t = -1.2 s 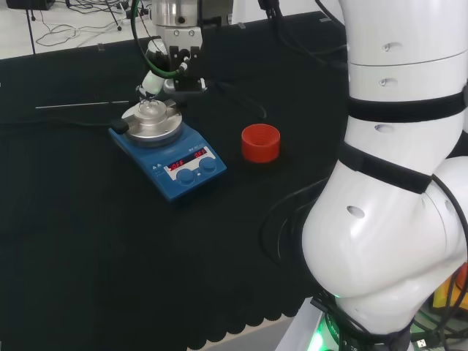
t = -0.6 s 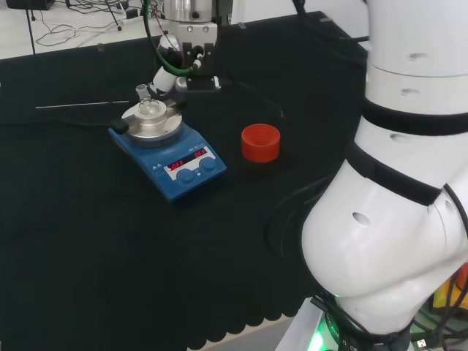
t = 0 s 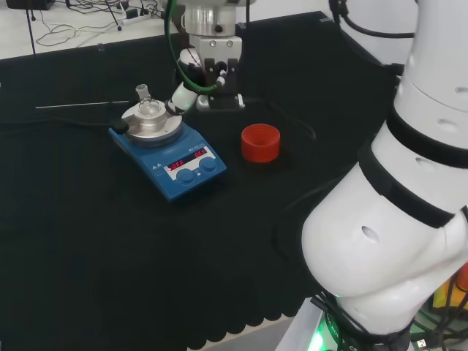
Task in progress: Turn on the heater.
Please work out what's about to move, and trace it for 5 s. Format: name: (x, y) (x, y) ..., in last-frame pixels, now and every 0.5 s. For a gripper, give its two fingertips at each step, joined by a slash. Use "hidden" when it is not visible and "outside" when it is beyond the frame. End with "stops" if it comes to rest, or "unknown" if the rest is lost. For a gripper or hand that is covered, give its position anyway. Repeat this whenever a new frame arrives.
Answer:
robot gripper with white fingers: (172, 112)/(199, 104) (196, 136)/(222, 127) (205, 155)/(230, 143) (209, 167)/(233, 153) (204, 177)/(229, 163) (199, 187)/(224, 173) (192, 189)/(219, 174) (195, 187)/(220, 173) (199, 187)/(225, 173) stops

